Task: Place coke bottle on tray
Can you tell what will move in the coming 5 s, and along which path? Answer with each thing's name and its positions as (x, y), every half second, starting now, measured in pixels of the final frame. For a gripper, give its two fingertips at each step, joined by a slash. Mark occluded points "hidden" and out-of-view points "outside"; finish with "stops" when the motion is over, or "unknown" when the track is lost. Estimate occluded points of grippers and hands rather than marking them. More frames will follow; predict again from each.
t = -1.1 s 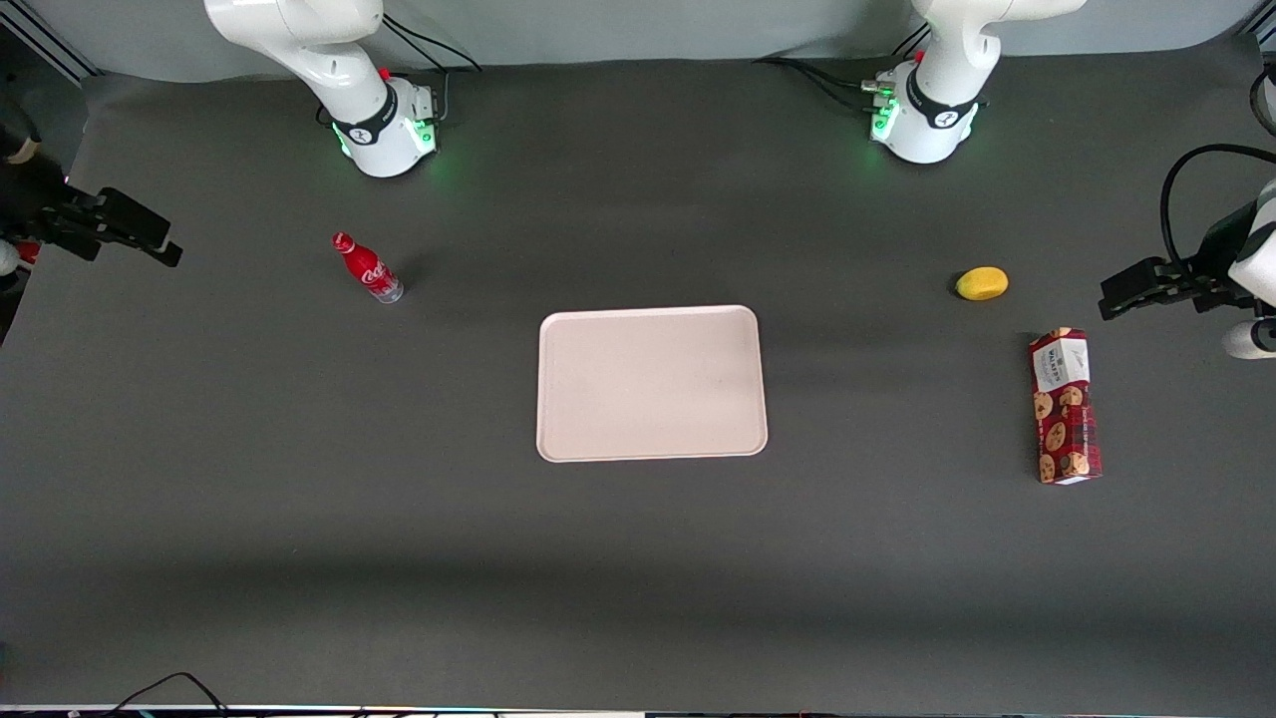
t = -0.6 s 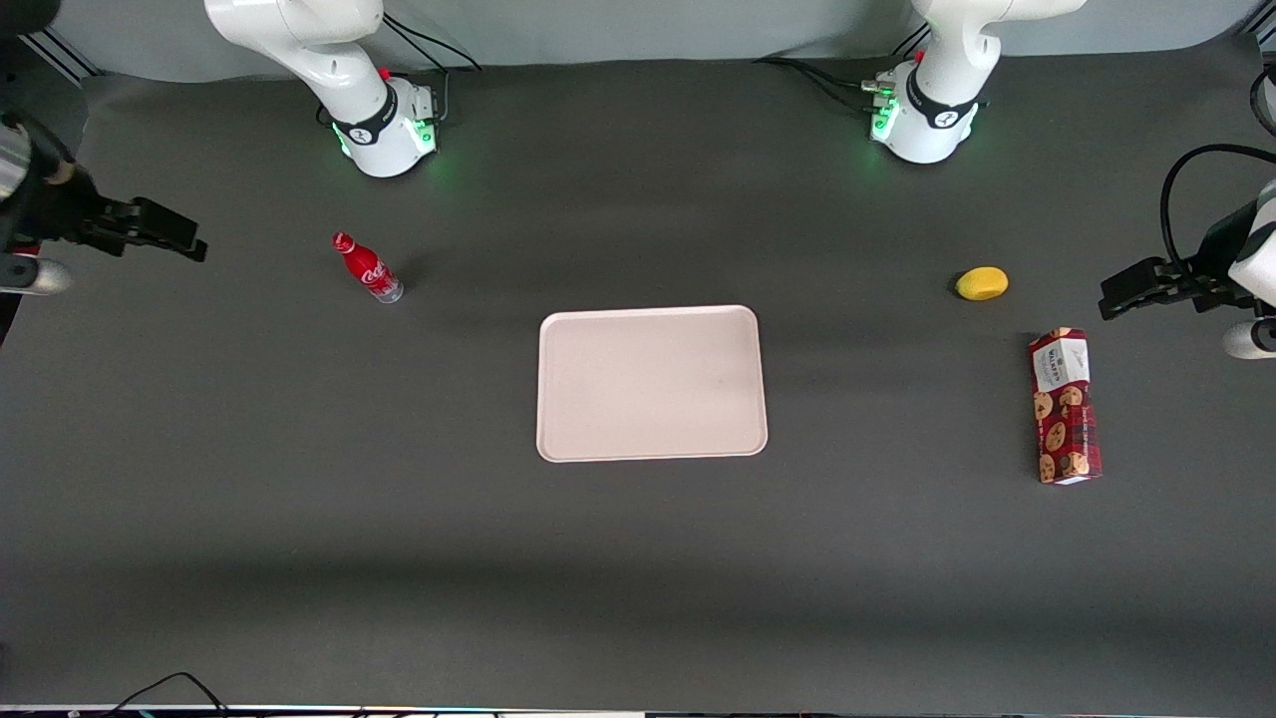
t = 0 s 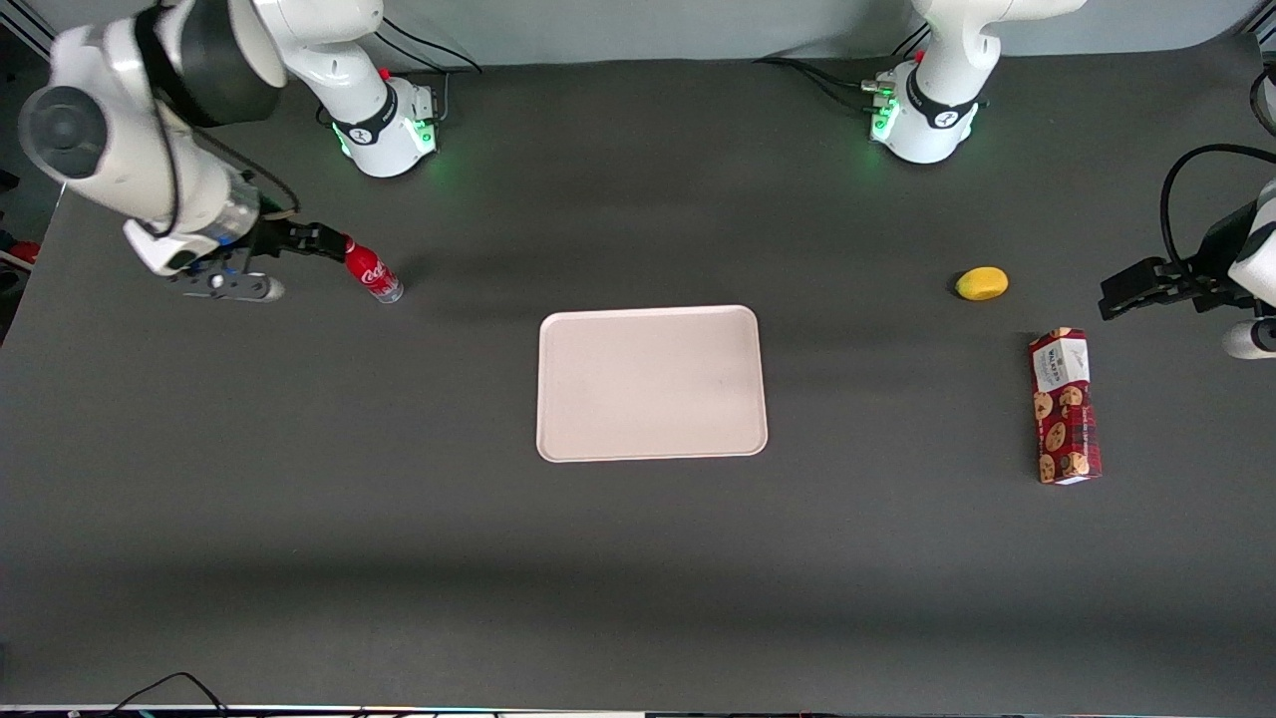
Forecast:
red coke bottle: (369, 269) (369, 269) (369, 269) (369, 269) (346, 270) (338, 273) (402, 281) (516, 365) (558, 389) (580, 397) (579, 394)
gripper: (281, 251)/(341, 256) (321, 243)/(374, 248) (329, 245)/(379, 249) (344, 249)/(362, 250) (336, 249)/(353, 251) (277, 237)/(300, 237) (350, 245)/(375, 247) (502, 342)/(523, 348) (564, 380)/(583, 386) (565, 380)/(584, 386) (538, 376)/(589, 393)

